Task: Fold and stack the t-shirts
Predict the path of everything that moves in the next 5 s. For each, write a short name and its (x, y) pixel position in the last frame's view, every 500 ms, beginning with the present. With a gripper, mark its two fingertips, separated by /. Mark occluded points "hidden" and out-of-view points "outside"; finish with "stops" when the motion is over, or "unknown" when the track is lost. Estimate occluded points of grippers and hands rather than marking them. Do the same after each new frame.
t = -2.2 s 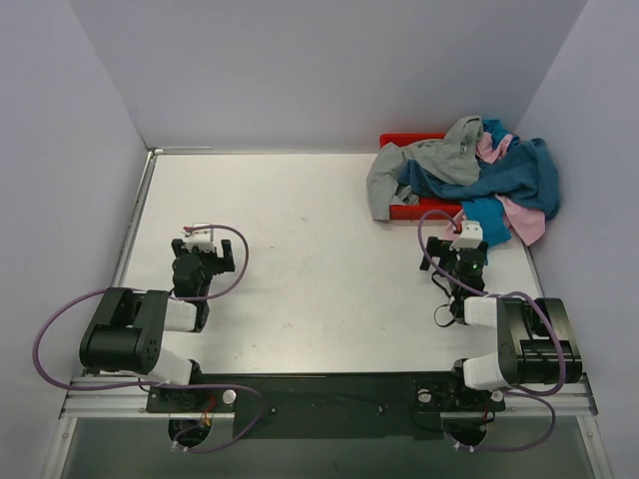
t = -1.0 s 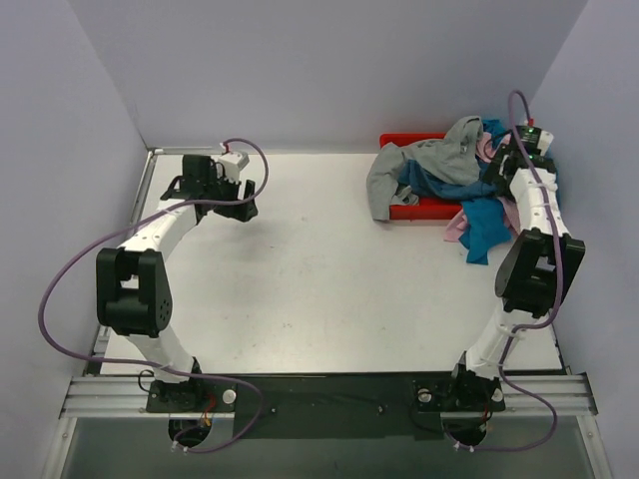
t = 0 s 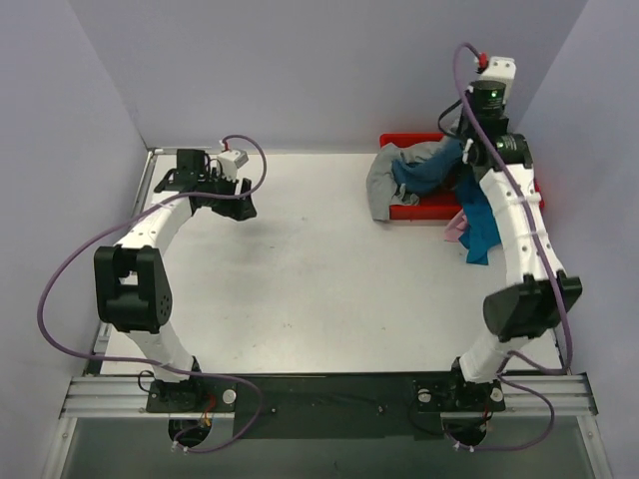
dark blue t-shirt: (451, 168) (400, 183) (353, 207) (307, 232) (310, 225) (311, 226) (309, 253) (323, 268) (360, 268) (377, 267) (375, 268)
robot's left gripper: (238, 205)/(256, 213) (190, 187)/(211, 191) (177, 183)/(200, 187) (184, 188)/(205, 194) (189, 193)/(210, 199) (189, 195)/(210, 201) (189, 194)/(209, 200) (196, 194)/(215, 202) (306, 263)/(315, 284) (327, 270)/(327, 271) (326, 270)/(326, 270)
robot's right gripper: (475, 124)/(479, 125) (390, 92)/(394, 90) (312, 151)/(323, 148) (334, 234)/(358, 226) (321, 256)/(341, 248) (322, 242)/(325, 240) (297, 207)/(300, 204) (366, 223)/(368, 221) (392, 225)/(395, 225) (420, 234)/(442, 239) (398, 259)/(418, 252)

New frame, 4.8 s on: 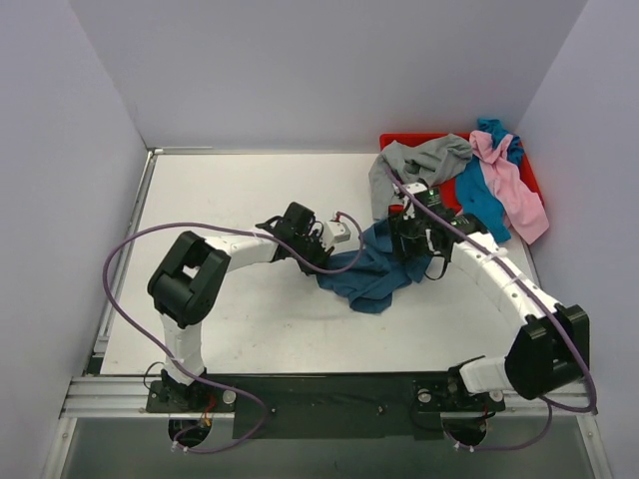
dark blue t-shirt: (375, 268) (374, 267) (318, 216) (294, 228) (326, 229) (331, 228) (334, 227) (334, 229) (312, 241) (275, 252) (271, 253)
robot's left gripper: (327, 271)/(327, 271) (324, 267)/(324, 267) (243, 174)/(243, 174) (239, 175)/(239, 175) (247, 196)/(255, 206) (281, 262)/(286, 271) (291, 254)/(291, 254) (243, 196)/(243, 196) (195, 209)/(195, 209) (216, 193)/(226, 201) (214, 198)/(224, 206)
robot's right gripper: (395, 254)/(417, 248) (409, 260)/(412, 259) (400, 195)/(403, 194) (380, 211)/(383, 210) (397, 207)/(399, 207) (393, 212)/(396, 213) (393, 214)/(396, 215) (411, 186)/(414, 186) (403, 176)/(406, 175) (356, 186)/(370, 186) (293, 209)/(316, 197)

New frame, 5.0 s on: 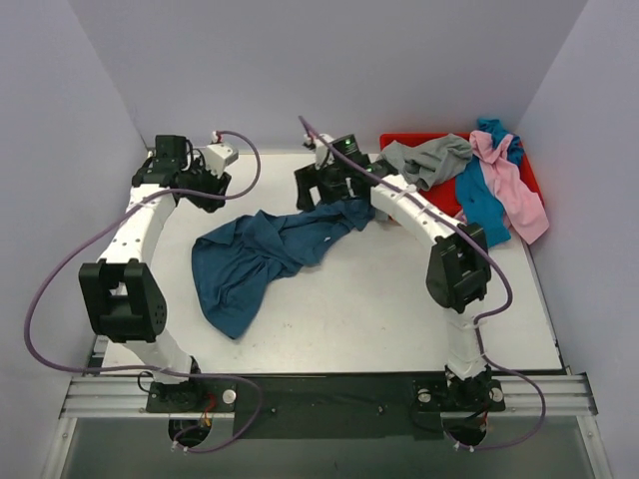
dark blue t-shirt: (271, 253) (271, 253) (271, 253) (273, 251) (279, 243) (290, 203) (290, 207) (290, 216) (290, 132) (286, 178) (281, 259)
robot's left gripper: (214, 195)/(224, 204) (224, 270)/(234, 277) (238, 328)/(242, 342) (229, 329)/(229, 329) (204, 293)/(204, 293) (146, 185)/(146, 185) (61, 125)/(61, 125) (59, 122)/(59, 122) (108, 63)/(108, 63) (96, 116)/(96, 116) (154, 284)/(154, 284)
robot's right gripper: (298, 207)/(323, 195) (277, 230)/(290, 230) (265, 232)/(279, 233) (249, 234)/(266, 233) (276, 231)/(278, 231) (384, 162)/(387, 161) (444, 162)/(448, 160) (420, 95)/(423, 93) (402, 38)/(405, 38) (373, 137)/(375, 136) (353, 302)/(356, 301)

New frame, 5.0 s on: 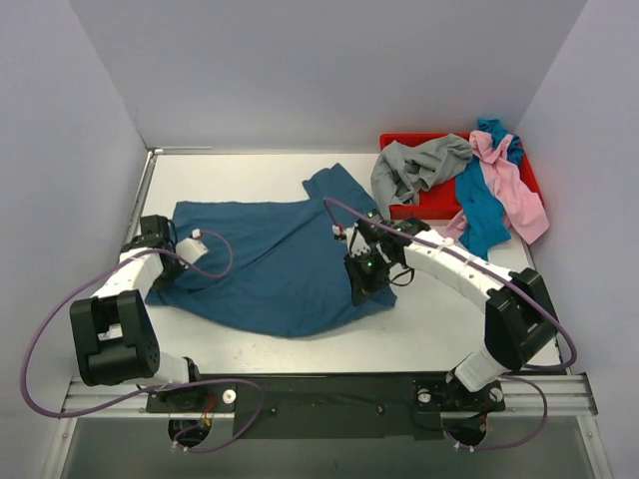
dark blue t-shirt: (281, 259) (287, 271) (289, 274) (289, 274) (287, 270) (294, 257) (286, 191) (297, 164) (272, 158) (249, 73) (262, 146)
robot's left gripper: (154, 285)/(154, 285) (161, 311)/(161, 311) (161, 313)/(161, 313) (161, 310)/(161, 310) (159, 305)/(159, 305) (166, 272)/(166, 272) (143, 152)/(143, 152) (108, 120)/(108, 120) (115, 70)/(115, 70) outside (137, 138)/(137, 138)
robot's right gripper: (354, 303)/(356, 302) (380, 365)/(400, 362) (365, 315)/(375, 315) (360, 317)/(367, 317) (366, 314)/(369, 314) (380, 234)/(383, 233) (427, 114)/(430, 113) (460, 104)/(464, 102) (391, 34)/(394, 34) outside (373, 186)/(375, 183)

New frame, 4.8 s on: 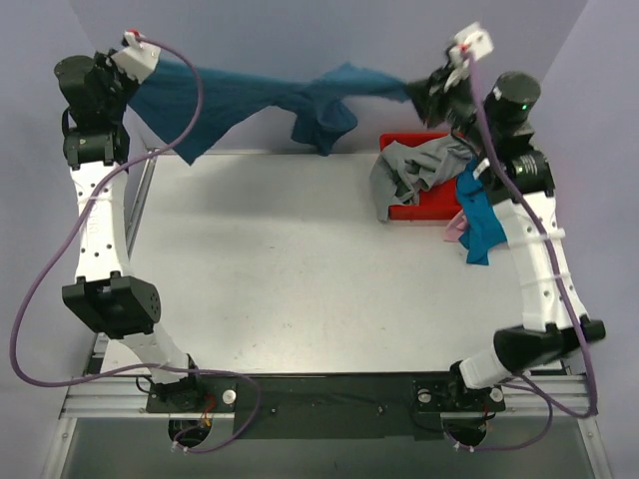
dark blue t-shirt: (251, 102) (284, 234) (288, 236) (290, 237) stops
robot's left gripper: (109, 69)/(109, 69) (175, 270)/(175, 270) (176, 292)/(176, 292) (177, 272)/(177, 272) (167, 269)/(167, 269) (165, 271)/(166, 271) (148, 228)/(161, 231) (183, 289)/(194, 301) (181, 301)/(181, 301) (175, 293)/(175, 293) (184, 287)/(193, 301)
robot's right gripper: (402, 87)/(405, 85) (359, 307)/(360, 304) (374, 313)/(375, 310) (380, 232)/(382, 229) (385, 213)/(387, 211) (375, 205)/(377, 202) (357, 194)/(384, 173) (389, 251)/(420, 252) (393, 284)/(396, 285) (395, 273)/(413, 281) (398, 271)/(400, 273)

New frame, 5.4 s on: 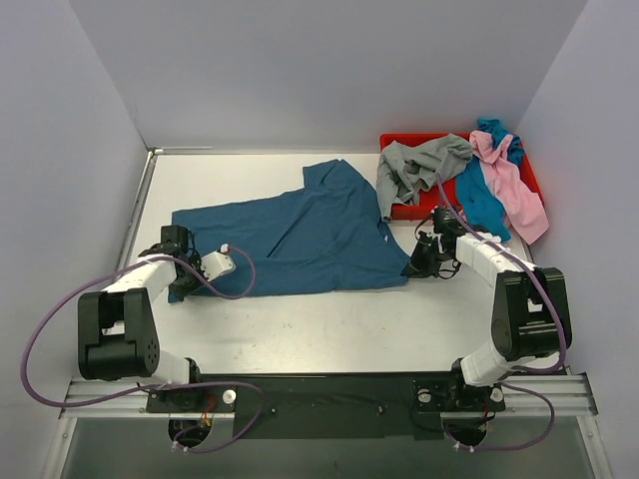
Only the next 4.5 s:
dark blue t-shirt: (295, 242) (300, 275) (301, 281) (303, 281) (304, 281) (303, 281) (296, 282) (287, 286) (277, 290) (277, 299)
robot's left gripper: (187, 293)/(187, 293) (181, 317)/(181, 318) (165, 231)/(180, 244) (174, 224)/(191, 232) (182, 229)/(196, 237) (190, 254)/(190, 254) (179, 245)/(179, 245) (174, 283)/(174, 283) (169, 238)/(169, 238) (171, 252)/(171, 252)
robot's right gripper: (402, 274)/(405, 276) (417, 318)/(420, 319) (395, 227)/(419, 230) (348, 184)/(368, 182) (351, 199)/(358, 200) (353, 202)/(355, 202) (367, 229)/(369, 229) (386, 301)/(389, 302) (384, 278)/(387, 279) (370, 317)/(373, 317)

